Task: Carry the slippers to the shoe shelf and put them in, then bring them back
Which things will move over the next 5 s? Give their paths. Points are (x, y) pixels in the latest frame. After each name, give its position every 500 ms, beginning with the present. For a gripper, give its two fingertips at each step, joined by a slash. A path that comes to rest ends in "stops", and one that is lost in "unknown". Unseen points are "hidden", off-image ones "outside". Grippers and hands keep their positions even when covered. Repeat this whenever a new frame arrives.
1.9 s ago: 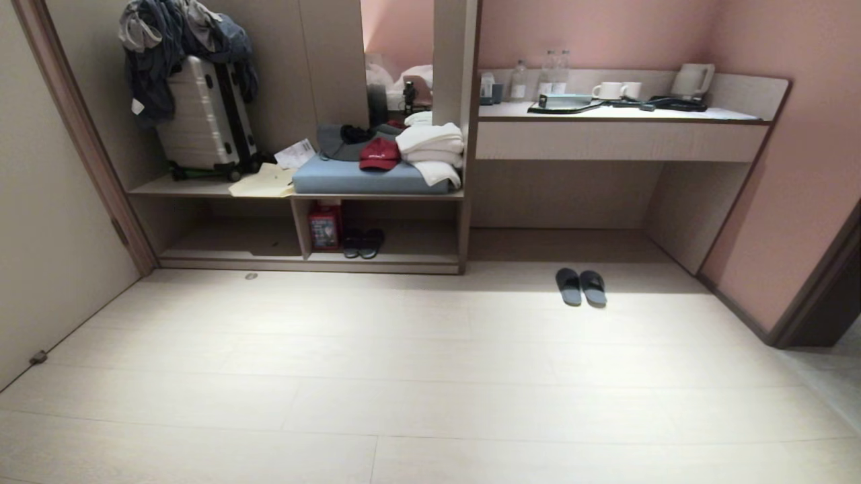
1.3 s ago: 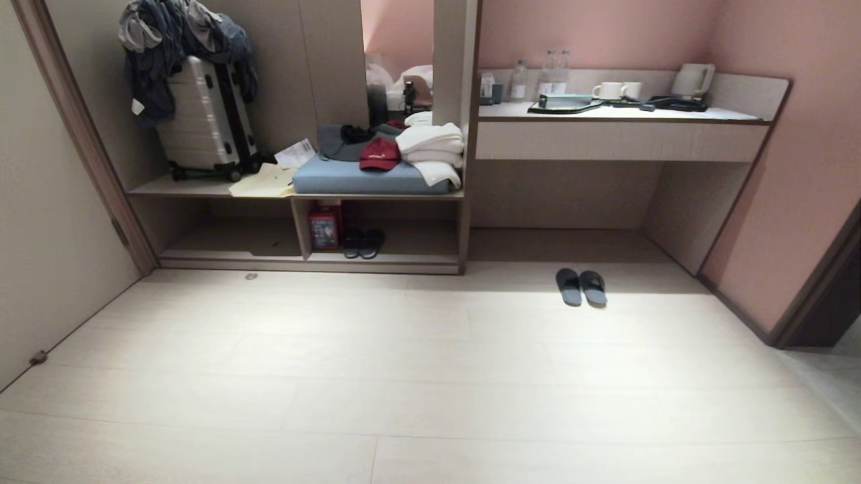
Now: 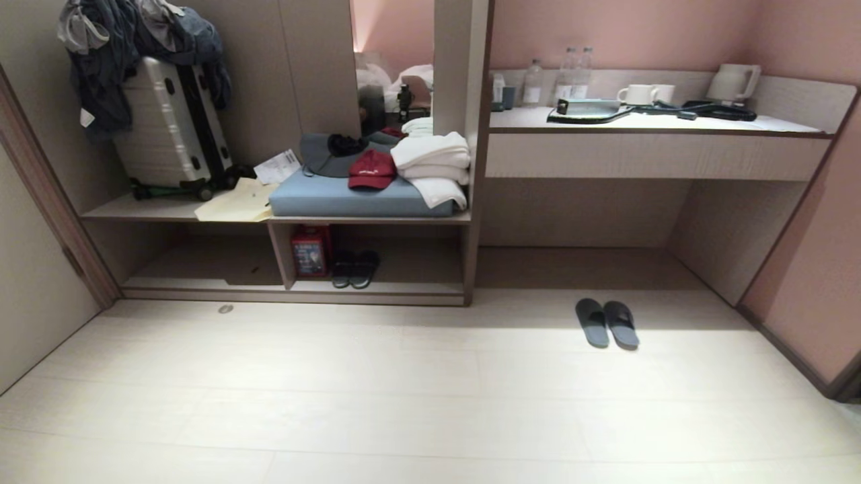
dark grey slipper: (592, 323) (603, 340) (616, 360) (632, 385) (649, 411) (665, 436) (677, 454) (664, 457) (634, 459) (601, 461) (568, 462)
dark grey slipper: (622, 324) (635, 343) (650, 363) (669, 388) (688, 413) (705, 439) (718, 458) (707, 461) (677, 463) (644, 466) (611, 468)

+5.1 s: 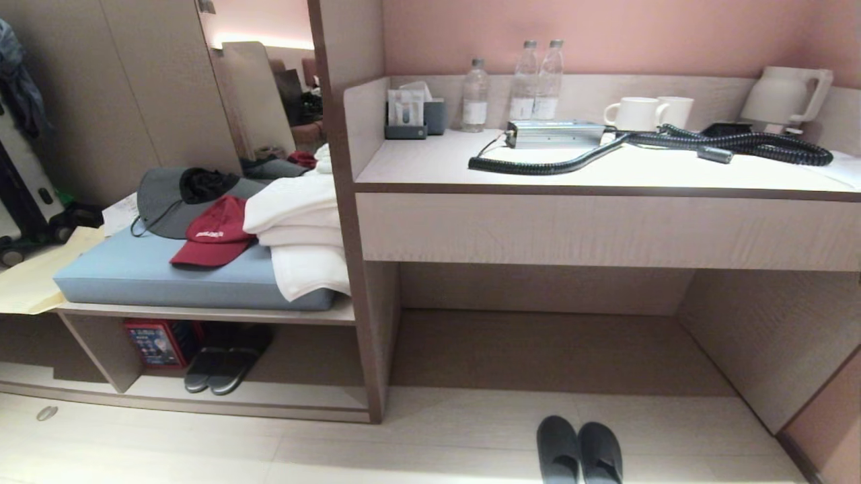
dark grey slipper: (560, 463) (546, 464) (546, 464) (546, 444) (546, 424) (546, 403) (550, 383) (555, 365) (560, 346) (567, 330) (576, 312)
dark grey slipper: (603, 469) (589, 471) (589, 471) (589, 450) (589, 430) (590, 410) (594, 390) (599, 372) (606, 355) (616, 338) (627, 322)

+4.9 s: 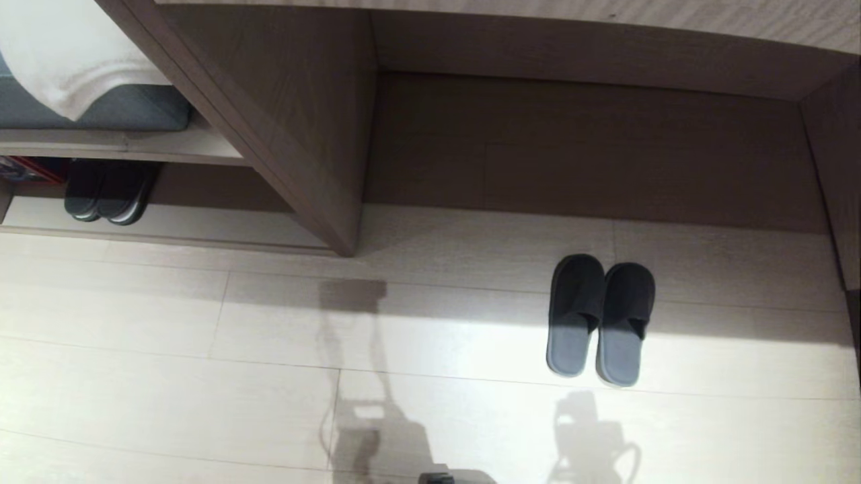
dark grey slipper: (574, 315) (585, 297) (598, 281) (616, 264) (637, 248) (650, 240) stops
dark grey slipper: (626, 324) (639, 308) (657, 293) (680, 277) (705, 263) (720, 255) stops
robot's right gripper: outside outside outside outside outside outside outside (851, 405)/(854, 405) (704, 318)/(739, 317) (679, 294)/(740, 299) (676, 272)/(745, 287)

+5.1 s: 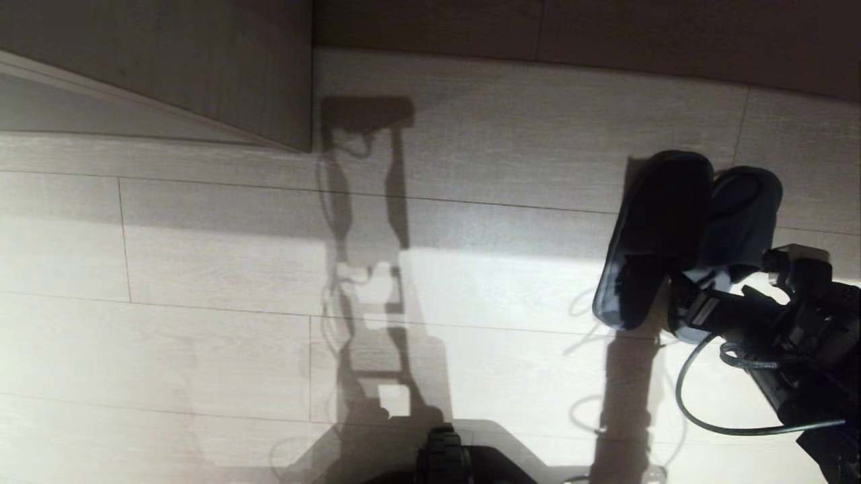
dark grey slipper: (651, 239) (651, 239) (651, 239) (653, 235) (658, 230) (658, 230) (667, 232) (680, 240) (747, 247) (827, 276) hidden
dark grey slipper: (721, 254) (721, 254) (721, 254) (723, 250) (728, 243) (728, 243) (737, 243) (735, 239) (791, 260) (848, 336) hidden
robot's right gripper: (674, 271)/(744, 286) (662, 256)/(729, 274) (648, 240)/(714, 253) (651, 232)/(719, 240) (655, 226)/(722, 232) (659, 229)/(718, 232) (684, 232)/(691, 232) (704, 233)/(706, 233) (755, 235)/(757, 235) outside outside

